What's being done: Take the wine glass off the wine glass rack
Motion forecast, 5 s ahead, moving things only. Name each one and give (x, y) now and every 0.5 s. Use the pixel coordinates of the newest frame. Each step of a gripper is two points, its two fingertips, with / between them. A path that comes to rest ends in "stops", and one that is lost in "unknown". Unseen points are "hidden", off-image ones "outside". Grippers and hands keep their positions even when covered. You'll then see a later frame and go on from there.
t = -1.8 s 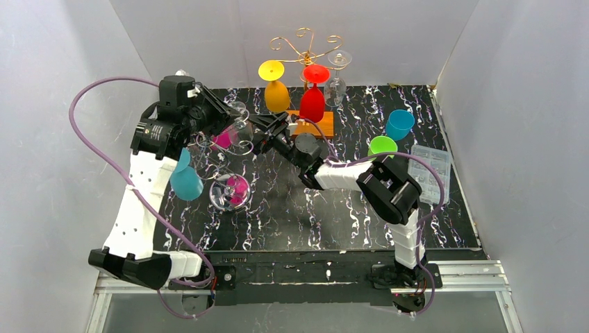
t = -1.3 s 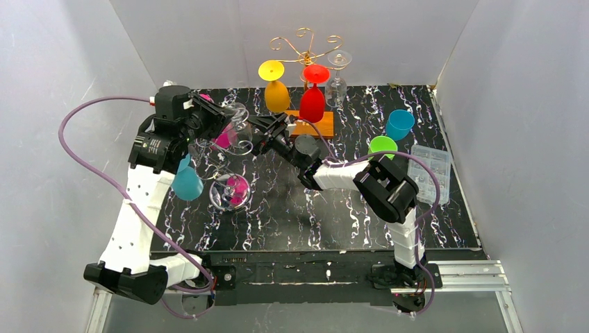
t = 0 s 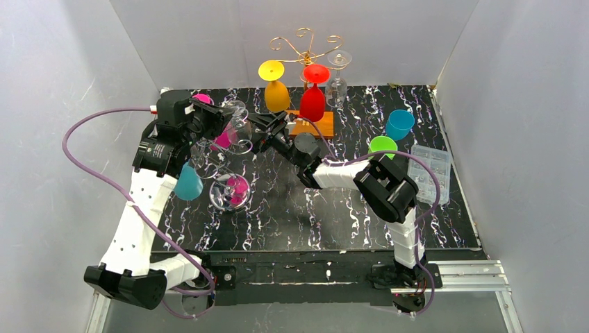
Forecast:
robot's right gripper: (243, 114)/(237, 131) (242, 114)/(236, 134) (243, 115)/(240, 136) (245, 118)/(245, 140) (252, 116)/(255, 138) (261, 110)/(269, 129) (252, 87)/(257, 97) (248, 99)/(252, 107) (245, 102)/(248, 108) stops

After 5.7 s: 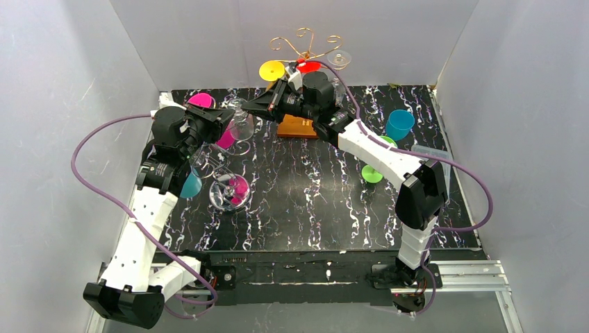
robot's left gripper: (235, 111)/(235, 111) (235, 113)/(237, 108) (235, 116)/(240, 106) (234, 116)/(240, 106) (234, 116)/(240, 105) (234, 117)/(240, 106) (234, 117)/(240, 106) (235, 118)/(241, 107) (235, 119)/(243, 107) (235, 113)/(245, 102) (229, 111)/(241, 101)

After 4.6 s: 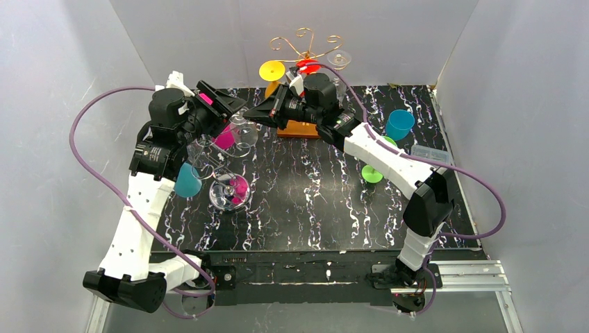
clear ribbed wine glass: (244, 130) (241, 130) (241, 129) (240, 128) (233, 125) (233, 120) (241, 109) (254, 103) (282, 99) (327, 87) (343, 69)
robot's left gripper: (235, 113)/(245, 102) (230, 112)/(242, 102) (227, 109)/(239, 99) (224, 97)/(237, 88) (218, 89)/(232, 81) (217, 89)/(231, 80) (216, 89)/(231, 80) (222, 88)/(238, 81) (247, 91)/(264, 86) (291, 96)/(304, 95) (312, 91)/(321, 89)
robot's right gripper: (244, 115)/(245, 115) (242, 114)/(242, 114) (242, 114)/(243, 114) (241, 114)/(241, 115) (234, 112)/(234, 113) (233, 105)/(233, 105) (243, 95)/(243, 95) (259, 90)/(259, 90) (293, 87)/(294, 88) (359, 67)/(359, 67) (370, 59)/(370, 59)

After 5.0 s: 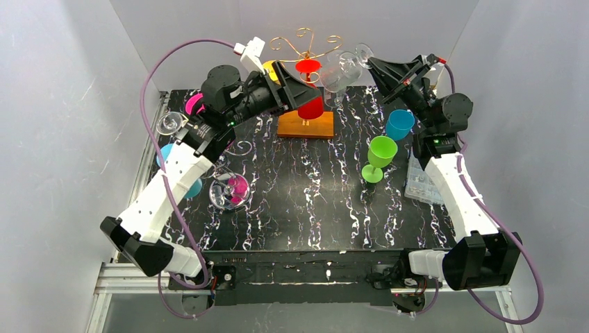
clear ribbed wine glass: (344, 68) (348, 65) (355, 58) (358, 51) (368, 80) (345, 164) (294, 257) (294, 261) stops
robot's left gripper: (308, 94)/(318, 92) (326, 86)/(335, 84) (332, 77)/(338, 77) (337, 69)/(340, 70) (340, 63)/(342, 65) (341, 78)/(341, 81) (326, 96)/(326, 96) (292, 145)/(292, 145) (279, 201)/(288, 207) (263, 248)/(275, 254) (257, 268)/(268, 272)
robot's right gripper: (369, 60)/(368, 60) (373, 61)/(373, 61) (376, 61)/(376, 61) (380, 56)/(379, 56) (380, 52)/(380, 52) (357, 60)/(357, 60) (339, 92)/(339, 92) (346, 95)/(347, 98) (343, 150)/(360, 159) (313, 244)/(333, 239) (298, 251)/(314, 247)

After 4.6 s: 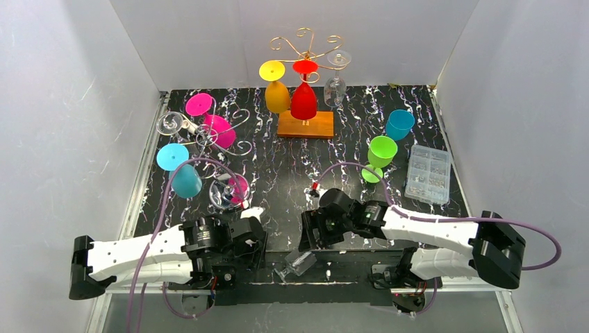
clear ribbed wine glass: (295, 265) (295, 265) (300, 238) (349, 190) (354, 191) stops
robot's left gripper: (257, 266)/(267, 270) (263, 270)/(274, 273) (270, 249)/(283, 254) (273, 201)/(294, 208) (270, 188)/(293, 195) (273, 168)/(297, 174) (263, 99)/(291, 97) (254, 63)/(285, 60) stops
robot's right gripper: (300, 249)/(318, 245) (296, 256)/(304, 255) (300, 218)/(301, 218) (347, 181)/(347, 181) (340, 184)/(357, 181) (328, 130)/(358, 131) (307, 102)/(335, 105) (312, 93)/(341, 96) (324, 90)/(354, 94) stops

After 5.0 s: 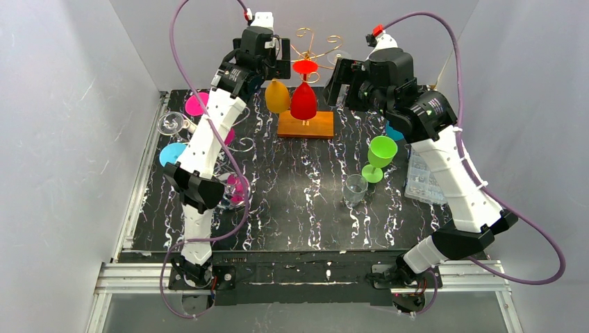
robot's left gripper: (254, 63)/(284, 65) (248, 53)/(280, 56) (239, 53)/(273, 55) (257, 55)/(290, 57) (255, 63)/(285, 65) (258, 65)/(288, 67) (257, 63)/(288, 66) (221, 65)/(258, 67) (149, 138)/(187, 132) (160, 171)/(192, 163) (165, 173)/(198, 164)
robot's right gripper: (324, 92)/(354, 96) (323, 93)/(353, 96) (320, 99)/(349, 102) (318, 107)/(347, 108) (318, 109)/(347, 109) (318, 109)/(347, 109) (317, 109)/(346, 110) (313, 116)/(341, 115) (287, 136)/(314, 130) (259, 160)/(284, 149) (258, 158)/(283, 147)

